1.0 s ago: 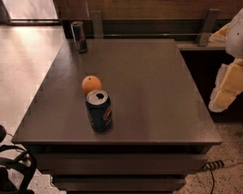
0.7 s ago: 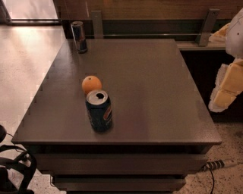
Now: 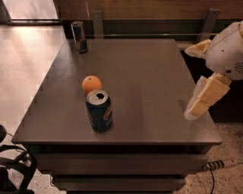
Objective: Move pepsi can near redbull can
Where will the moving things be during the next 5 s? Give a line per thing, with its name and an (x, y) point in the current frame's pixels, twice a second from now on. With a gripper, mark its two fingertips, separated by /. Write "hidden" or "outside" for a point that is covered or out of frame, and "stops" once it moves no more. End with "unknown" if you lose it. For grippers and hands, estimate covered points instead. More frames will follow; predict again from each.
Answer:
blue pepsi can: (99, 111) (99, 111) (99, 111) (99, 111) (99, 111) (99, 111) (99, 112) (98, 113) (96, 114) (96, 115) (103, 104)
robot gripper: (188, 117)/(186, 51) (166, 124)/(166, 63) (149, 130)/(149, 70) (135, 134)/(134, 75) (121, 139)/(118, 80) (113, 141)/(109, 82) (104, 136)/(103, 89) (96, 130)/(98, 97) (95, 127)/(97, 99) (94, 127)/(97, 99) (100, 115)/(104, 88)

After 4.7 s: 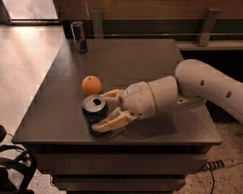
blue pepsi can: (96, 116) (107, 98) (117, 74) (125, 49) (124, 34) (120, 29) (112, 33) (108, 38) (104, 43) (101, 47) (101, 47)
robot gripper: (94, 128)/(96, 99) (104, 108)/(107, 82) (114, 82)/(118, 59) (120, 55)/(125, 36) (119, 40)/(124, 23) (114, 33)/(120, 18) (107, 37)/(113, 24) (103, 42)/(109, 29) (99, 47)/(105, 35) (96, 51)/(102, 39) (96, 51)/(101, 39)

